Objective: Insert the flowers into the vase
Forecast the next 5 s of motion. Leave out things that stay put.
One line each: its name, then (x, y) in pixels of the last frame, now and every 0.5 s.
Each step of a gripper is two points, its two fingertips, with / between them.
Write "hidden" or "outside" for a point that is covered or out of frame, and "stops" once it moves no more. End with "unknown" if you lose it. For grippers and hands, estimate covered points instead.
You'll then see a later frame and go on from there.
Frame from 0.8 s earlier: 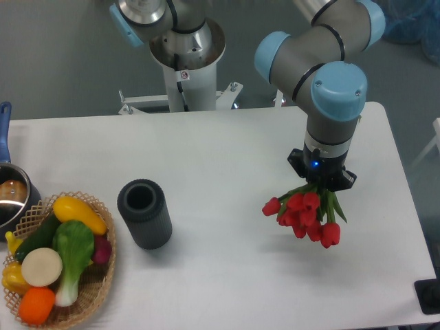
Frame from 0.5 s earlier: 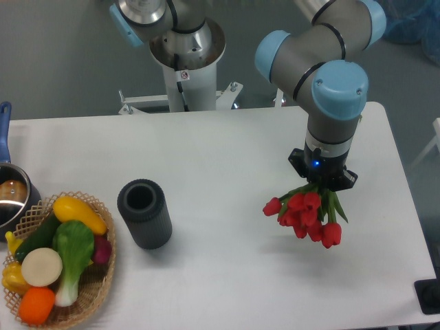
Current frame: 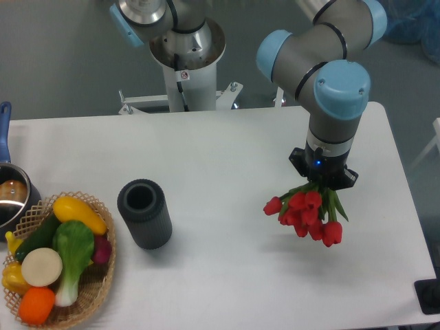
bouquet of red tulips: (309, 211) (294, 211) (270, 211) (223, 205) (205, 185) (185, 162) (165, 143) (144, 140) (125, 141) (120, 149) (120, 157)
gripper: (318, 188)/(316, 188) (309, 188)/(308, 188) (283, 195)/(283, 195) (231, 197)/(231, 197) (217, 184)/(217, 184) (192, 165)/(190, 163) (175, 155)/(173, 153) (162, 147)/(160, 145) (135, 151)/(133, 149) (128, 157)/(126, 155) (129, 162)/(127, 160)

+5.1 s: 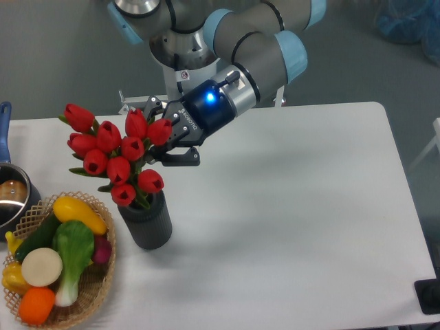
bouquet of red tulips: (120, 158) (121, 167) (120, 174) (117, 178) (116, 184) (116, 188) (120, 188) stops
gripper: (129, 164)/(128, 162) (129, 170)/(128, 168) (130, 178)/(127, 174) (126, 182)/(123, 177) (125, 189)/(120, 181) (132, 199)/(119, 178) (136, 200)/(119, 172) (169, 195)/(142, 160) (228, 175)/(193, 149) (301, 159)/(261, 143) (331, 144)/(291, 133)

